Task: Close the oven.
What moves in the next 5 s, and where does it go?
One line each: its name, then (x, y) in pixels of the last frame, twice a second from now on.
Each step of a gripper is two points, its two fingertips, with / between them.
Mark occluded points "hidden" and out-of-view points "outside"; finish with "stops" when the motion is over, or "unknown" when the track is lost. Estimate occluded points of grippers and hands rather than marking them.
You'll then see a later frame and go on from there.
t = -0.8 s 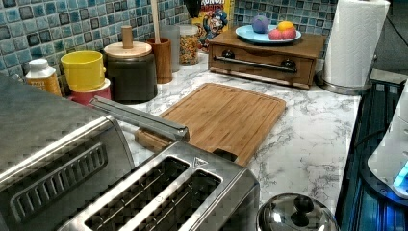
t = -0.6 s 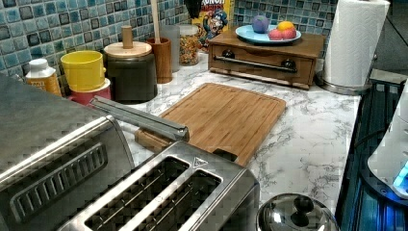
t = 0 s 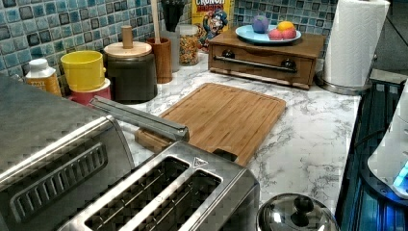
glass oven door with metal handle: (120, 142) (120, 142) (120, 142) (120, 142) (120, 142) (120, 142) (120, 142) (120, 142) (120, 142) (118, 138) (115, 132)
black robot gripper: (169, 31)/(173, 31) (154, 48)/(158, 50) (153, 73)/(157, 74) (153, 97)/(156, 99) (152, 108)/(156, 110) (151, 115)/(155, 117) (149, 122)/(153, 124) (145, 128)/(150, 130) (145, 128)/(150, 130) (138, 121)/(143, 123) (129, 110)/(135, 112)

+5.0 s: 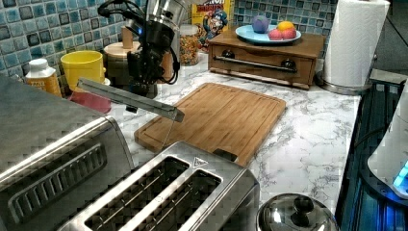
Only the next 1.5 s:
glass oven door with metal handle: (115, 132) (107, 127) (91, 126) (84, 128)
black robot gripper: (129, 110)/(135, 112) (110, 103)/(117, 106) (82, 104)/(87, 107) (62, 94)/(68, 96)

